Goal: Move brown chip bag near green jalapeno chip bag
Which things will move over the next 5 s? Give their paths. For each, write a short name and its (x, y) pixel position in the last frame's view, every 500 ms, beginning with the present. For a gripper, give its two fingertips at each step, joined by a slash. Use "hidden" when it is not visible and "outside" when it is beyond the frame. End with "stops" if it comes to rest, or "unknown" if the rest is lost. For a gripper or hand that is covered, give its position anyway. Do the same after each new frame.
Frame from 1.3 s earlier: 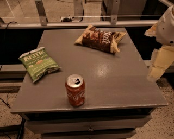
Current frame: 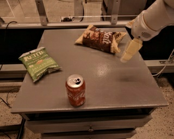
brown chip bag: (100, 39) (100, 39) (100, 39) (100, 39) (99, 38) (98, 34) (89, 32) (77, 33) (67, 38) (63, 41) (60, 43)
robot gripper: (123, 61)/(126, 25) (114, 56)/(120, 26) (105, 52)/(113, 26) (99, 46)/(107, 28) (99, 39)/(103, 31) (99, 32)/(102, 26) (91, 29)/(94, 23) (79, 29)/(83, 24) (70, 34)/(73, 29) (64, 38)/(68, 32) (59, 42)/(62, 35)

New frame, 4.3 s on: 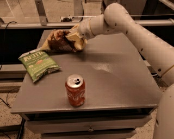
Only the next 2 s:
brown chip bag: (64, 41) (61, 43) stops
robot gripper: (66, 37)/(69, 31) (61, 41)/(64, 34) (67, 43)/(69, 30) (79, 44)/(80, 22) (91, 45)/(91, 15)

